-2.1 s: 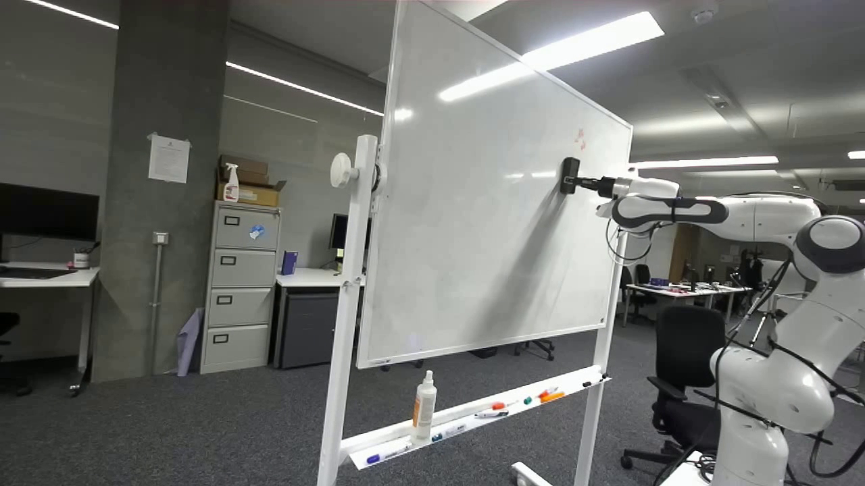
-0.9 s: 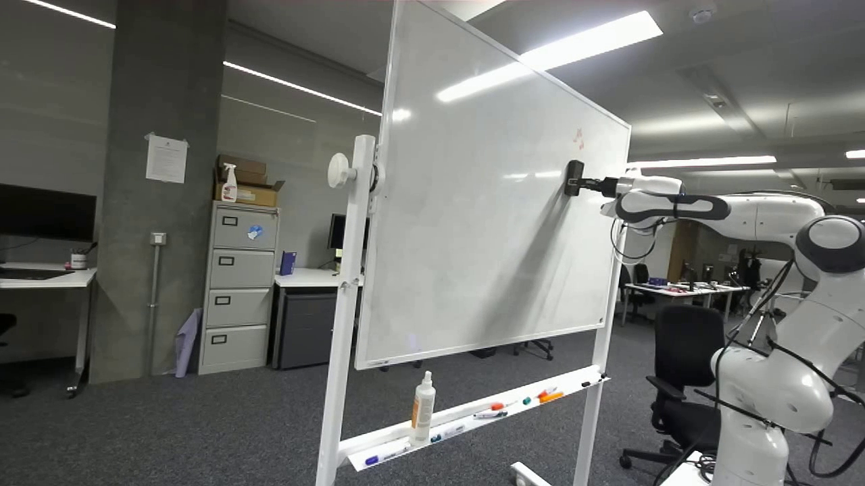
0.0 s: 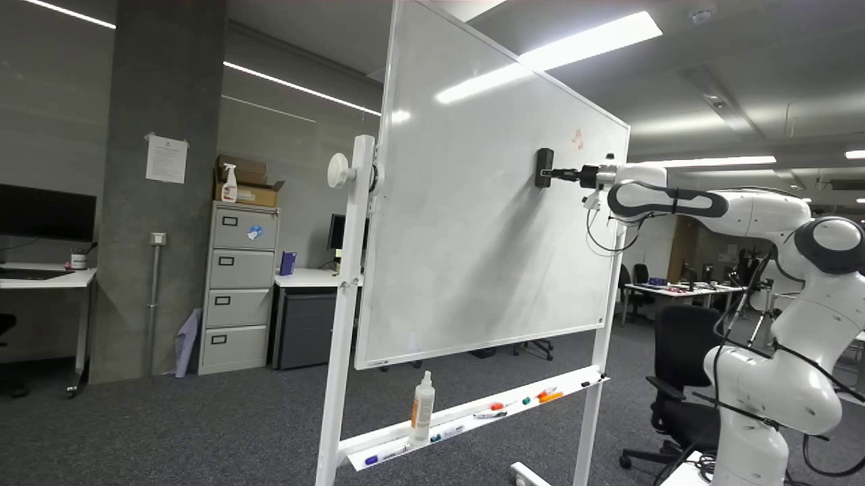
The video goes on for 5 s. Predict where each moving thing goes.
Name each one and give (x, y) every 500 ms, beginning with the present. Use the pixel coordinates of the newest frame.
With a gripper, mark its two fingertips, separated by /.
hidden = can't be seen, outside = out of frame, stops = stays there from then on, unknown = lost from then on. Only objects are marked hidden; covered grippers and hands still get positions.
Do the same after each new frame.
black whiteboard eraser: (543, 167) (539, 167) (547, 158) (559, 152) (570, 145) (585, 141) stops
gripper: (546, 174)/(541, 173) (541, 173)/(537, 173) (550, 163)/(545, 163) (570, 152)/(563, 150) (573, 152)/(566, 149) (589, 147)/(583, 143) stops

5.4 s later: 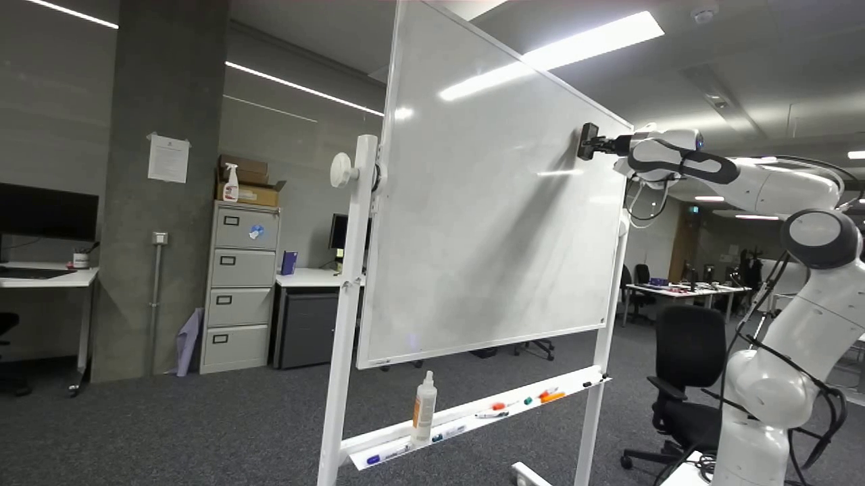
black whiteboard eraser: (587, 142) (585, 140) (584, 138) (584, 137) (589, 138) (588, 138) (584, 134) (580, 131) (575, 127) (583, 132) (593, 140)
gripper: (591, 147)/(583, 144) (583, 142)/(576, 137) (583, 141)/(576, 136) (589, 144)/(582, 139) (593, 146)/(587, 141) (592, 145)/(585, 140) (583, 137)/(577, 132) (577, 133)/(571, 129) (577, 133)/(571, 129) (583, 136)/(577, 132) (598, 149)/(591, 143)

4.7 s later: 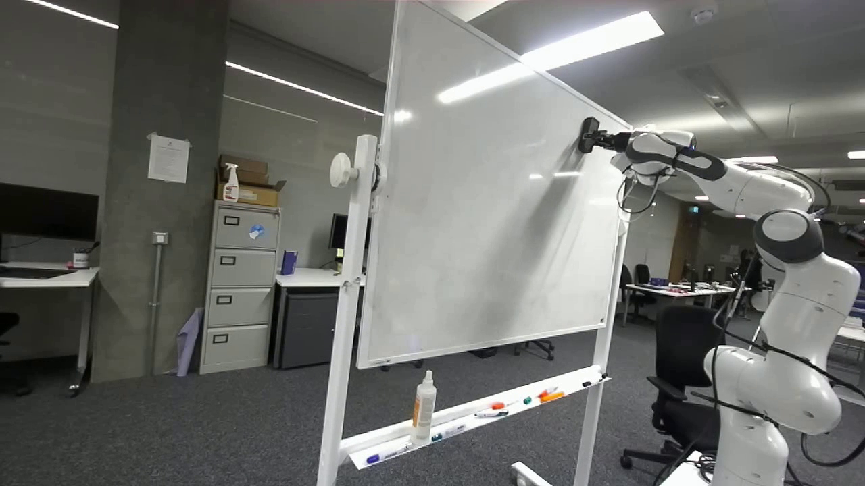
black whiteboard eraser: (588, 135) (597, 145) (597, 145) (593, 140) (581, 130) (566, 125) (557, 136) (551, 148) (558, 162) (565, 184) (583, 214)
gripper: (591, 142)/(584, 137) (601, 151)/(594, 146) (601, 151)/(594, 146) (595, 146)/(588, 141) (584, 136)/(578, 131) (569, 131)/(563, 127) (556, 138)/(551, 136) (553, 155)/(548, 154) (561, 167)/(554, 166) (569, 189)/(560, 187) (587, 219)/(574, 215)

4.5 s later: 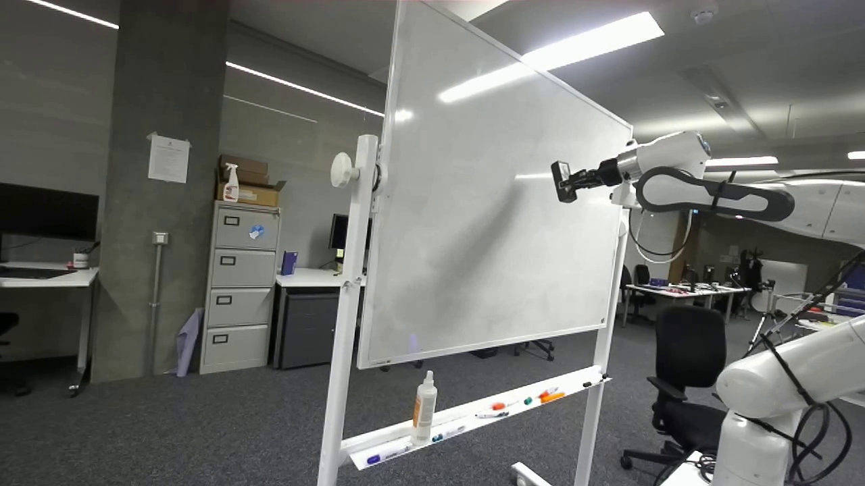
black whiteboard eraser: (564, 182) (581, 212) (598, 239) (612, 263) (623, 282) (621, 286) (602, 298) (582, 311) (565, 331) (548, 352) (544, 366)
gripper: (569, 187)/(559, 185) (586, 217)/(572, 213) (611, 245)/(595, 239) (629, 269)/(613, 261) (632, 289)/(617, 280) (630, 290)/(616, 281) (629, 291)/(615, 282) (595, 309)/(580, 301) (572, 328)/(557, 320) (556, 353)/(542, 343) (552, 370)/(540, 359)

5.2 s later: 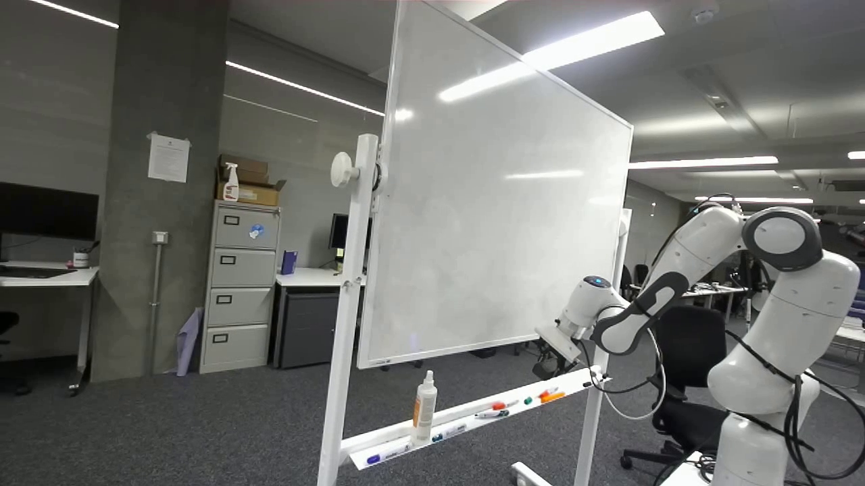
black whiteboard eraser: (543, 370) (543, 372) (545, 373) (542, 374) (530, 380) (523, 385) (523, 387) (524, 390) (525, 392) (526, 395) (524, 399)
gripper: (552, 375)/(540, 363) (551, 377)/(539, 366) (552, 378)/(541, 367) (550, 379)/(538, 368) (536, 383)/(525, 372) (528, 390)/(517, 379) (529, 392)/(517, 381) (530, 398)/(518, 388) (532, 400)/(520, 389) (531, 399)/(520, 388) (528, 408)/(517, 396)

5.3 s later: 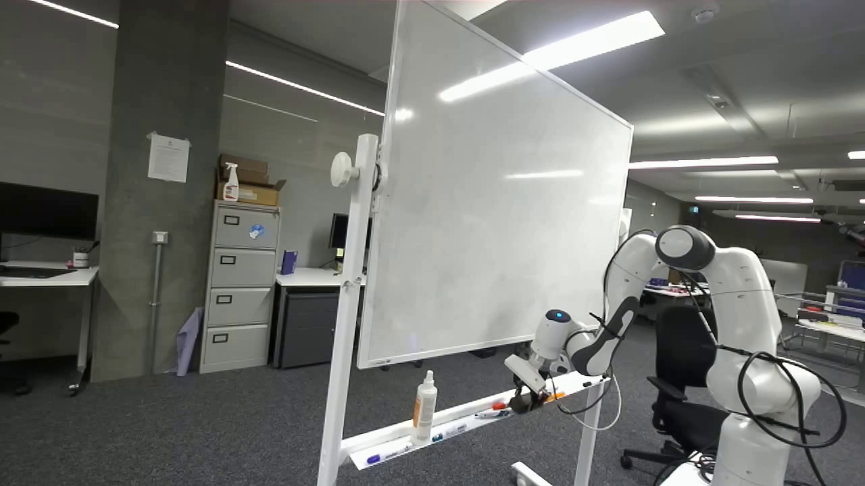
gripper: (528, 409)/(517, 398) (527, 407)/(516, 396) (529, 410)/(513, 393) (530, 410)/(511, 391) (528, 403)/(509, 384) (532, 406)/(511, 386) (544, 409)/(520, 391) (560, 400)/(535, 381) (566, 369)/(543, 348) (592, 343)/(569, 323) (602, 325)/(584, 303)

